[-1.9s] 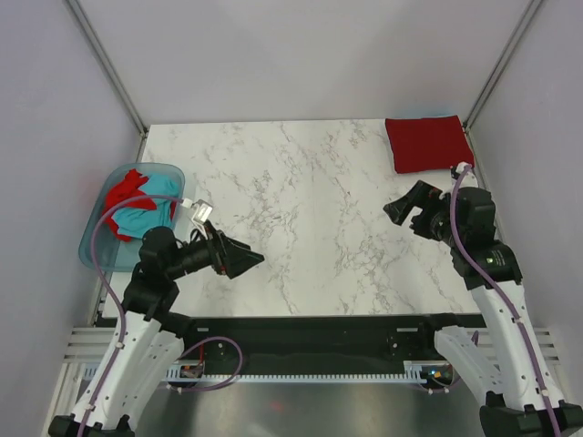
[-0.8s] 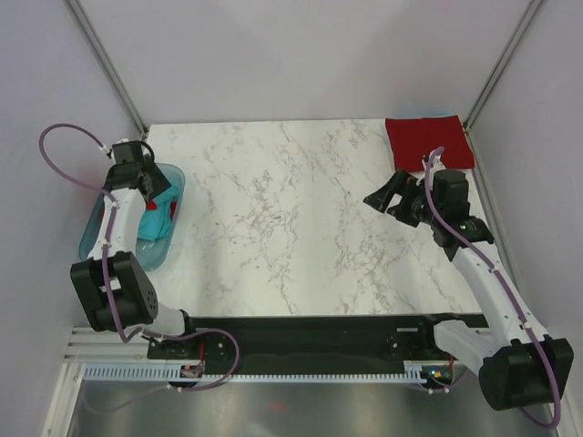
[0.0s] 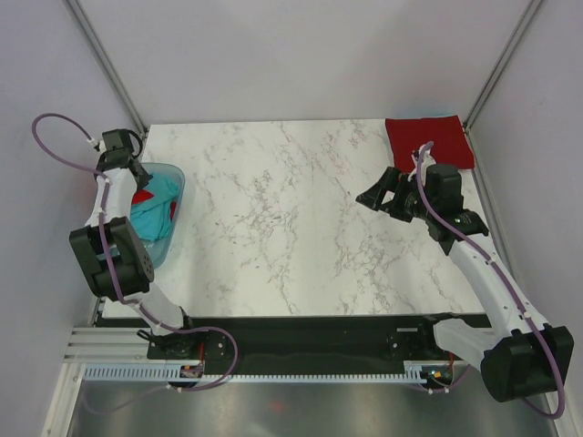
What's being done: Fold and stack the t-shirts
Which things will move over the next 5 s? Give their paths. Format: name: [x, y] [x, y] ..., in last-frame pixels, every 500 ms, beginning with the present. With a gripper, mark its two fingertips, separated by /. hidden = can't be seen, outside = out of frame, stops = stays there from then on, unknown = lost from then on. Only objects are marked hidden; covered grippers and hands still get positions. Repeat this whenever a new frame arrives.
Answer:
bright red t-shirt: [132, 199] [125, 146] [167, 135] [214, 144] [245, 182] [246, 183] [243, 182] [246, 179] [255, 169] [294, 160] [321, 197]
robot's left gripper: [139, 186]/[139, 186] [87, 54]/[87, 54] outside outside [283, 91]/[283, 91] [282, 54]/[282, 54] [282, 58]/[282, 58] [284, 60]/[284, 60] [298, 38]/[298, 38] [326, 32]/[326, 32] [279, 76]/[279, 76]
robot's right gripper: [358, 199]/[379, 206] [361, 198]/[382, 206] [361, 200]/[383, 208] [362, 200]/[383, 210] [355, 207]/[373, 212] [316, 217]/[329, 215] [305, 213]/[319, 205] [289, 212]/[299, 203] [296, 225]/[306, 214] [312, 196]/[328, 183] [348, 197]/[348, 197]

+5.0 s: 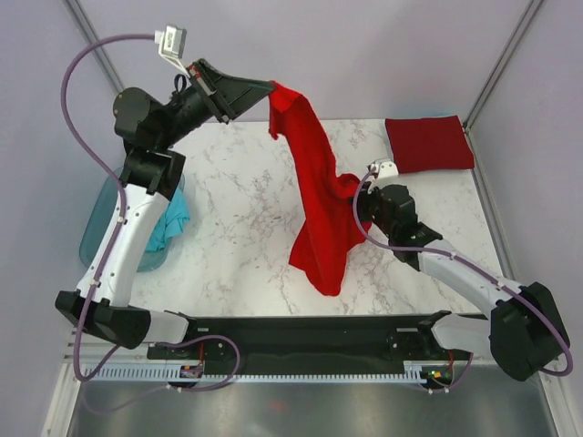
bright red t-shirt: [323, 200] [321, 222] [317, 235] [317, 237] [317, 237] [318, 237] [318, 237] [319, 237] [320, 186] [366, 178] [357, 219]
robot's left gripper: [272, 83]/[272, 83] [257, 166]/[257, 166] [236, 208]/[236, 208] [236, 211]/[236, 211] [236, 211]/[236, 211] [236, 211]/[236, 211] [236, 207]/[236, 207] [237, 202]/[237, 202] [221, 96]/[221, 96] [197, 100]/[197, 100] [215, 152]/[215, 152]
robot's right gripper: [351, 198]/[351, 198] [352, 221]/[354, 220] [355, 239]/[362, 238] [354, 232]/[363, 231] [356, 227]/[365, 226] [361, 249]/[376, 247] [363, 259]/[377, 259] [374, 263]/[374, 263] [410, 144]/[410, 144] [516, 130]/[516, 130] [460, 162]/[460, 162]

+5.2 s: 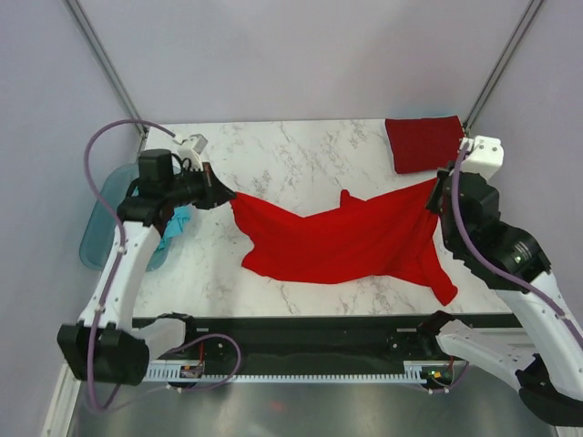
bright red t-shirt: [351, 240] [351, 240] [352, 240] [352, 240] [352, 240] [351, 239] [344, 214] [334, 181] [328, 202] [305, 160] [270, 95]
robot's left gripper: [235, 194]/[235, 194] [228, 167]/[237, 167] [244, 188]/[253, 187] [259, 192]/[266, 192] [263, 191]/[268, 191] [265, 195]/[265, 195] [227, 125]/[227, 125] [134, 112]/[134, 112] [134, 64]/[134, 64] [170, 12]/[170, 12] [81, 16]/[81, 16]
robot's right gripper: [440, 179]/[440, 179] [424, 173]/[424, 173] [418, 170]/[418, 170] [408, 171]/[408, 171] [407, 171]/[407, 171] [407, 169]/[407, 169] [424, 126]/[424, 126] [528, 106]/[528, 106] [521, 68]/[521, 68] [429, 40]/[429, 40] [475, 69]/[475, 69]

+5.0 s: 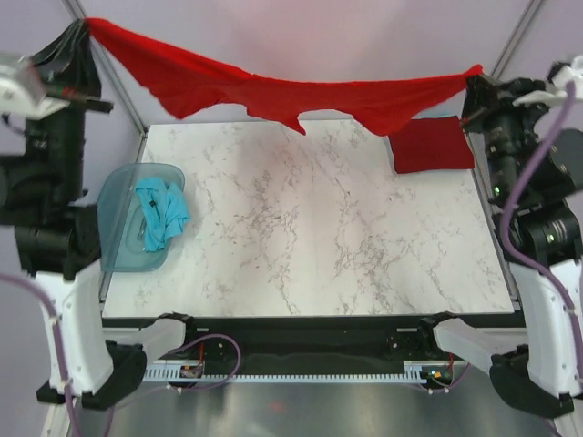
bright red t-shirt: [271, 88] [272, 176] [300, 222] [308, 226] [312, 219] [311, 208] [304, 173] [292, 162] [298, 213] [303, 314] [305, 322]
robot's left gripper: [81, 16]/[81, 16] [41, 79]/[41, 79] [101, 30]/[101, 30] [224, 113]/[224, 113] [232, 94]/[232, 94] [232, 93]/[232, 93] [208, 69]/[208, 69] [92, 64]/[92, 64] outside outside outside
robot's right gripper: [475, 69]/[475, 69] [526, 120]/[526, 120] [469, 90]/[469, 90] [397, 136]/[397, 136] [381, 127]/[381, 127] [381, 109]/[381, 109] [397, 96]/[397, 96] [473, 84]/[473, 84] [559, 125]/[559, 125] outside outside

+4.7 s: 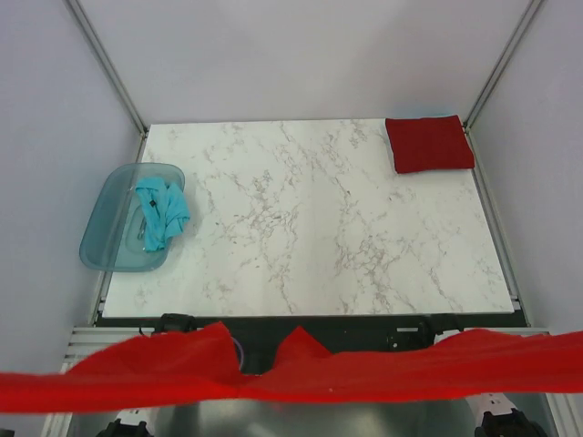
bright red t-shirt: [296, 371] [308, 294] [309, 244] [308, 229] [310, 222] [311, 214] [312, 212] [312, 213] [314, 216] [316, 219] [318, 223]
robot's left gripper: outside [122, 48]/[122, 48] [219, 118]/[219, 118] [227, 110]/[227, 110] [219, 108]/[219, 108] [207, 108]/[207, 108] [212, 127]/[212, 127] [219, 123]/[219, 123] [226, 140]/[226, 140] [238, 160]/[238, 160] [249, 187]/[249, 187]
robot's right gripper: outside [493, 80]/[493, 80] [395, 141]/[395, 141] [374, 131]/[374, 131] [381, 116]/[381, 116] [364, 119]/[364, 119] [366, 118]/[366, 118] [369, 126]/[369, 126] [370, 131]/[370, 131] [374, 138]/[374, 138] [379, 144]/[379, 144]

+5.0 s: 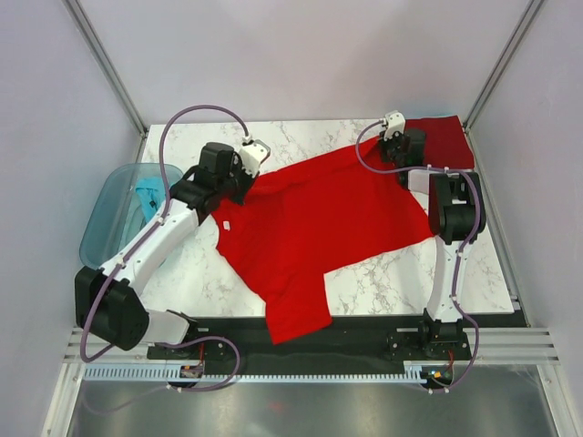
robot's left gripper: [249, 187]/[249, 187] [241, 202]/[241, 202] [242, 202]/[242, 202] [240, 227]/[245, 231] [252, 225]/[257, 228] [272, 256]/[277, 257] [243, 253]/[251, 252] [226, 243]/[235, 241] [243, 223]/[243, 223] [242, 230]/[242, 230] [231, 209]/[231, 209]
robot's right gripper: [379, 144]/[379, 144] [383, 145]/[383, 145] [385, 152]/[385, 152] [389, 157]/[394, 155] [401, 155]/[406, 155] [405, 215]/[405, 215] [409, 227]/[409, 227] [421, 249]/[421, 250] [409, 236]/[409, 236] [406, 224]/[406, 224] [405, 237]/[405, 237]

